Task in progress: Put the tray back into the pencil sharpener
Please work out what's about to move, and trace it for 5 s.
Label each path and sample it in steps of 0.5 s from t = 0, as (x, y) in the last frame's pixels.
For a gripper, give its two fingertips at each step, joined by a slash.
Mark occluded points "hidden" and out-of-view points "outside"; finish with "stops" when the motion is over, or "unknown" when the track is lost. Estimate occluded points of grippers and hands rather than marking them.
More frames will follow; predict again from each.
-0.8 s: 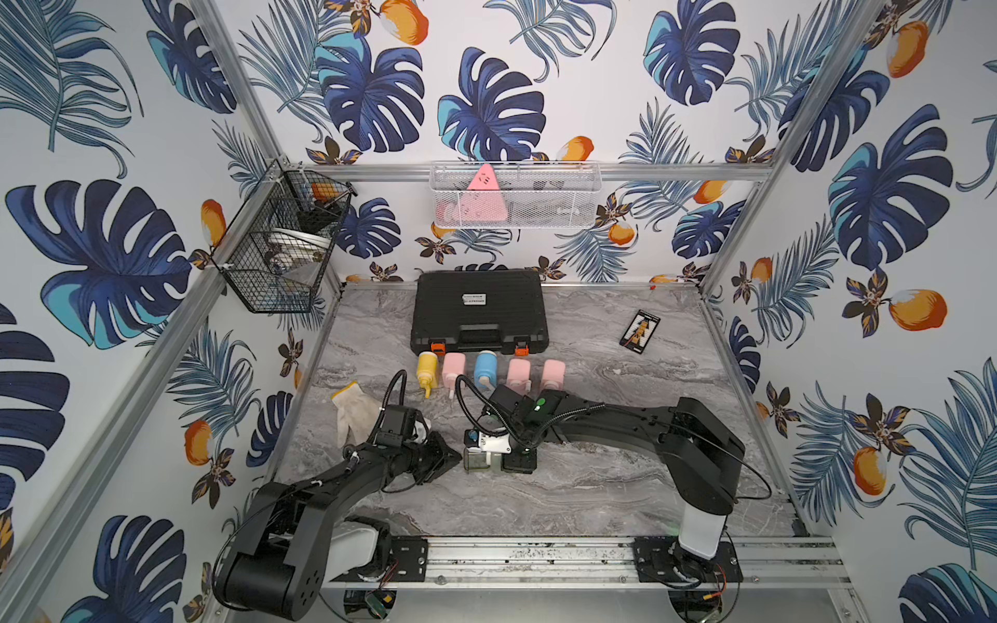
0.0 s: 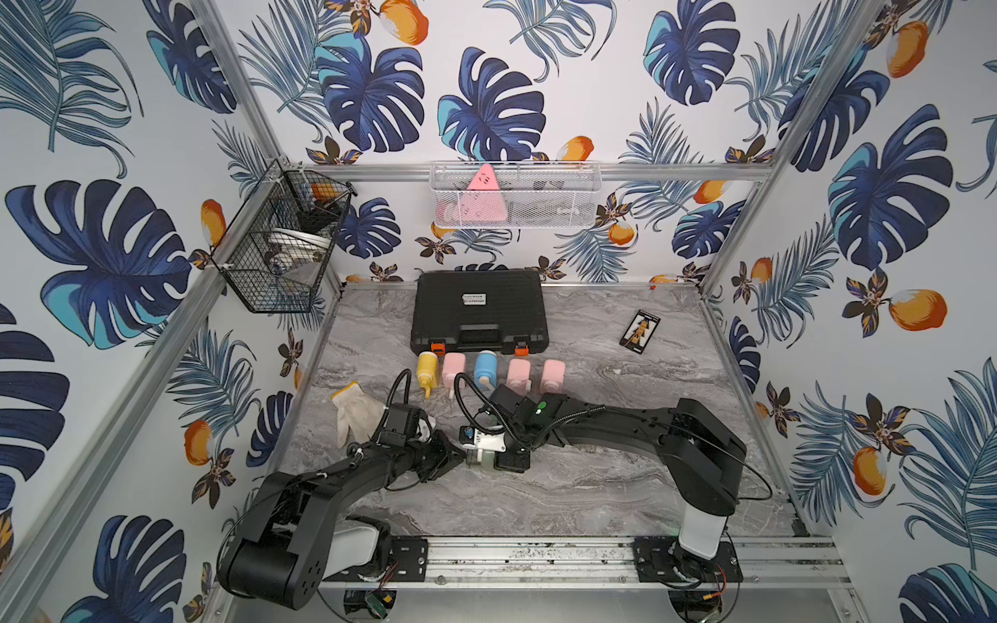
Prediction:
green pencil sharpener: (489, 458) (487, 456) (485, 455) (498, 449) (537, 426) (576, 401) (583, 388) (589, 377) stops
robot's left gripper: (462, 460)/(466, 455) (463, 461)/(468, 456) (465, 462)/(471, 456) (440, 437)/(448, 430) (413, 417)/(424, 411) (402, 408)/(413, 401) (396, 412)/(408, 404) (395, 417)/(407, 409) (394, 417)/(406, 409) (365, 413)/(385, 397) (359, 405)/(387, 388)
robot's right gripper: (498, 468)/(499, 443) (491, 466)/(493, 441) (489, 466)/(491, 441) (500, 465)/(505, 439) (534, 435)/(554, 417) (581, 402)/(607, 401) (584, 382)/(607, 386) (579, 381)/(601, 385) (575, 375)/(613, 381) (628, 371)/(668, 385) (648, 374)/(687, 385)

